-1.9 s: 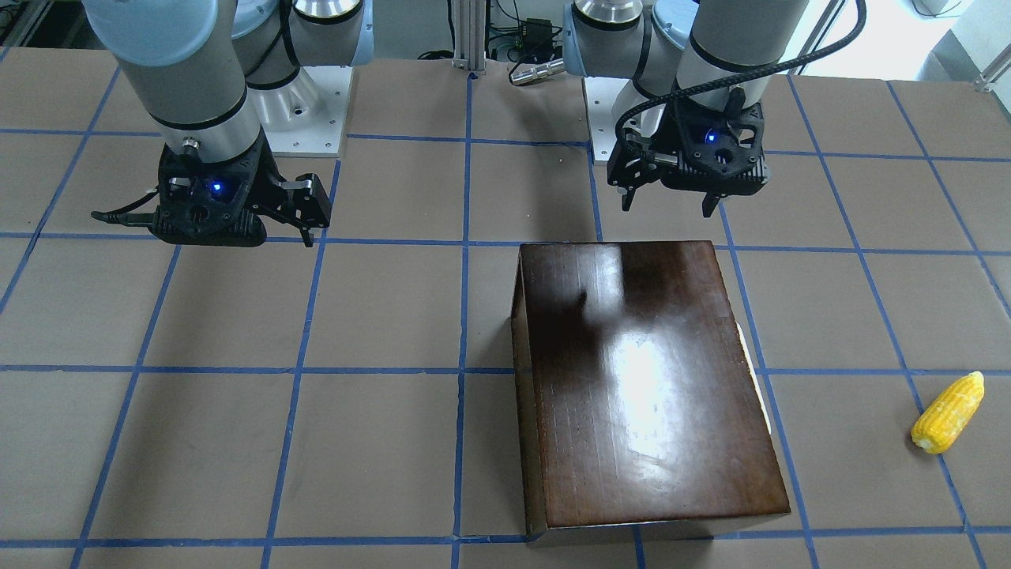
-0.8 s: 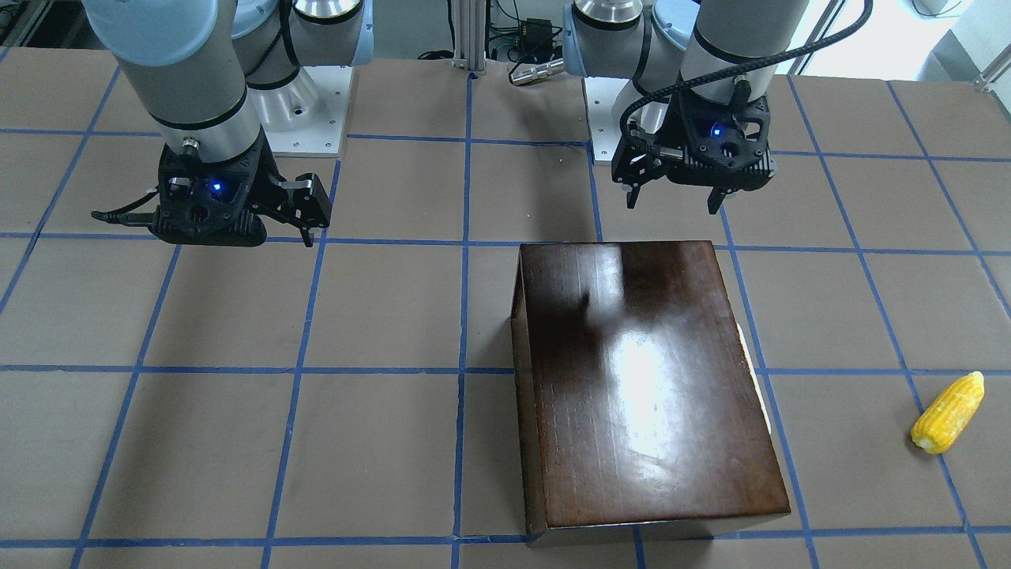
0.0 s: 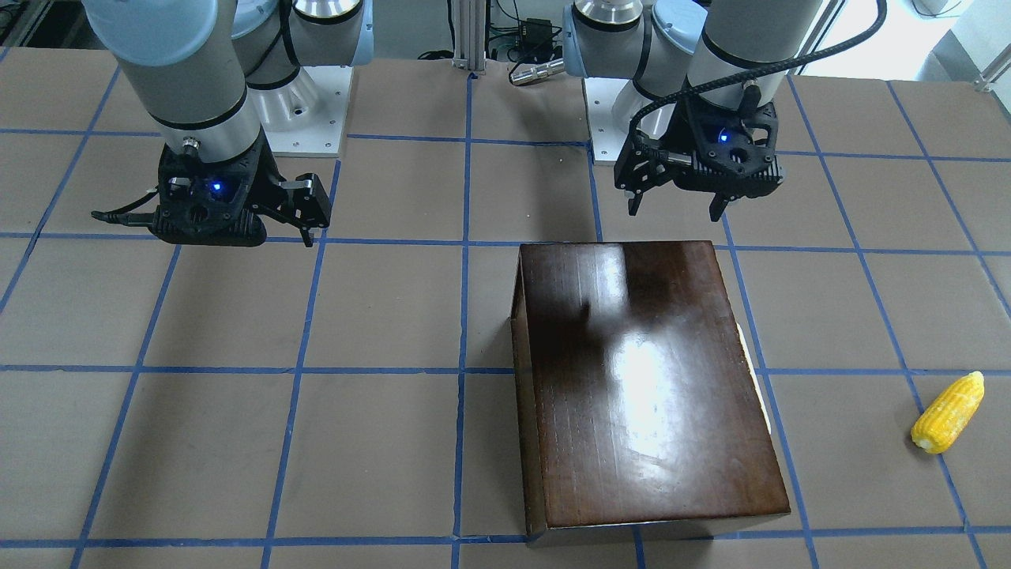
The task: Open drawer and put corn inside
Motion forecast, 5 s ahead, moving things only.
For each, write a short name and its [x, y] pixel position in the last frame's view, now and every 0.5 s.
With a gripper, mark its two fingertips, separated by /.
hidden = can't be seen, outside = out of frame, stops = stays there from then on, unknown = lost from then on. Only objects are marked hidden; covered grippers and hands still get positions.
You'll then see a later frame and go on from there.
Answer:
robot's left gripper: [708, 219]/[635, 213] [724, 232]/[652, 228] [763, 236]/[691, 235] [833, 249]/[760, 244] [873, 276]/[806, 263] [847, 303]/[788, 289] [832, 326]/[779, 318] [815, 343]/[766, 338] [799, 358]/[752, 353] [791, 365]/[744, 362] [782, 368]/[736, 366]

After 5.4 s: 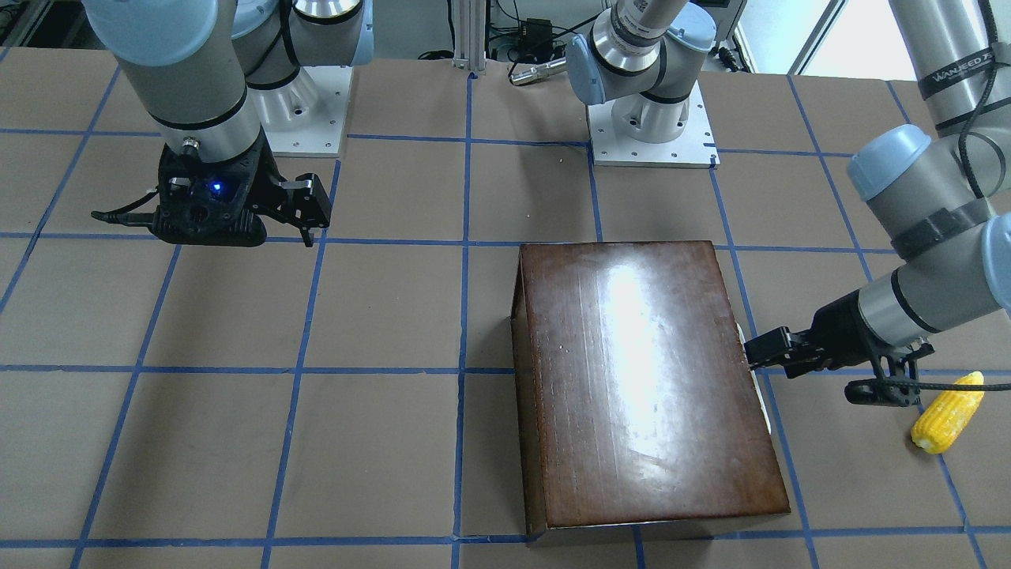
wooden drawer with white handle: [663, 384] [666, 384] [668, 384] [671, 384] [678, 384] [684, 384] [691, 384] [701, 384] [713, 384] [732, 383] [751, 382]
robot's left gripper: [782, 371]/[736, 368] [784, 374]/[738, 371] [789, 378]/[743, 375] [798, 381]/[750, 378] [805, 380]/[758, 375] [813, 382]/[764, 376] [821, 386]/[771, 379] [829, 387]/[779, 379] [846, 386]/[795, 378] [863, 384]/[811, 374] [882, 380]/[830, 369]

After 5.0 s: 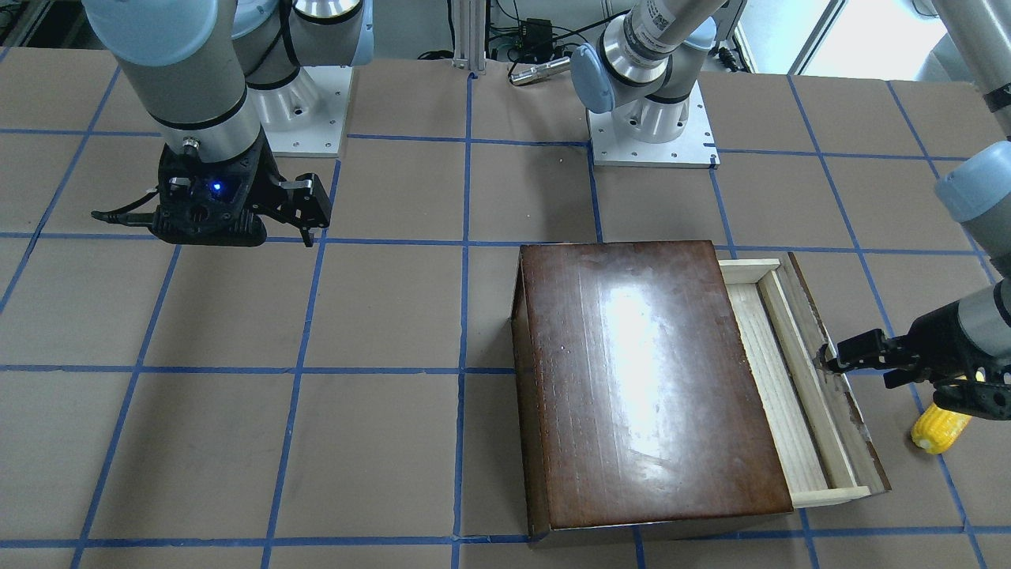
yellow corn cob: [948, 413] [948, 413] [948, 413] [948, 413] [948, 413] [948, 413] [948, 412] [947, 410] [957, 393] [979, 361] [1000, 330]
robot's left gripper: [881, 380]/[829, 369] [892, 381]/[838, 369] [919, 372]/[861, 357] [984, 371]/[919, 343] [1008, 379]/[949, 342] [993, 399]/[944, 356] [975, 415]/[928, 372] [965, 417]/[928, 383] [972, 401]/[958, 389] [1006, 371]/[990, 361] outside/[1005, 318]

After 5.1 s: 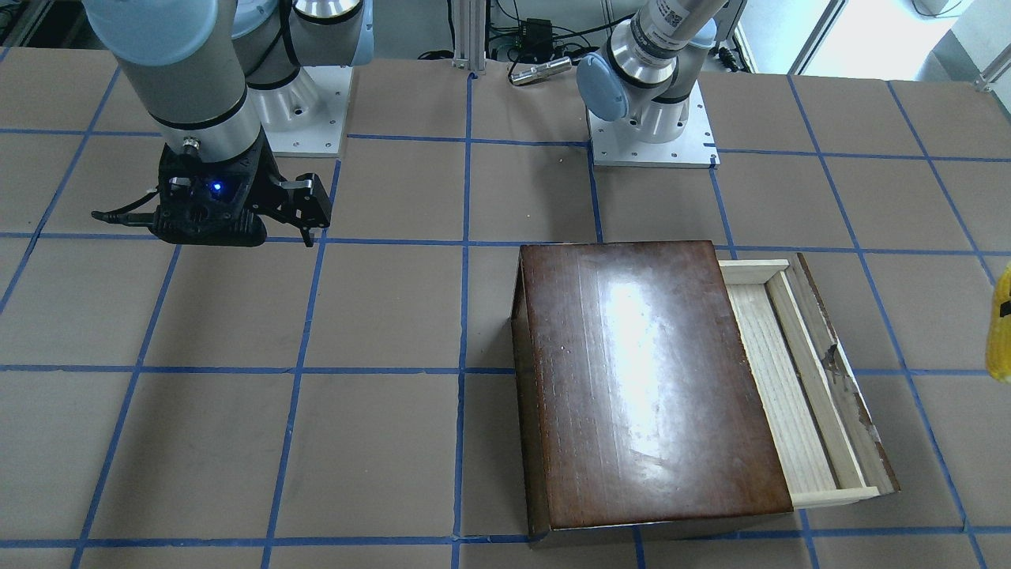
yellow corn cob: [1005, 322] [949, 316] [898, 320] [860, 344] [821, 368] [809, 371] [801, 370] stops
robot's left gripper: outside/[1000, 312] [967, 299]/[950, 296] [876, 305]/[859, 304] [839, 333]/[823, 333] [818, 361]/[803, 361] [800, 362]/[785, 361] [807, 364]/[773, 363] [832, 359]/[773, 358] [860, 333]/[791, 330] [804, 298]/[728, 296] [716, 266]/[639, 262]

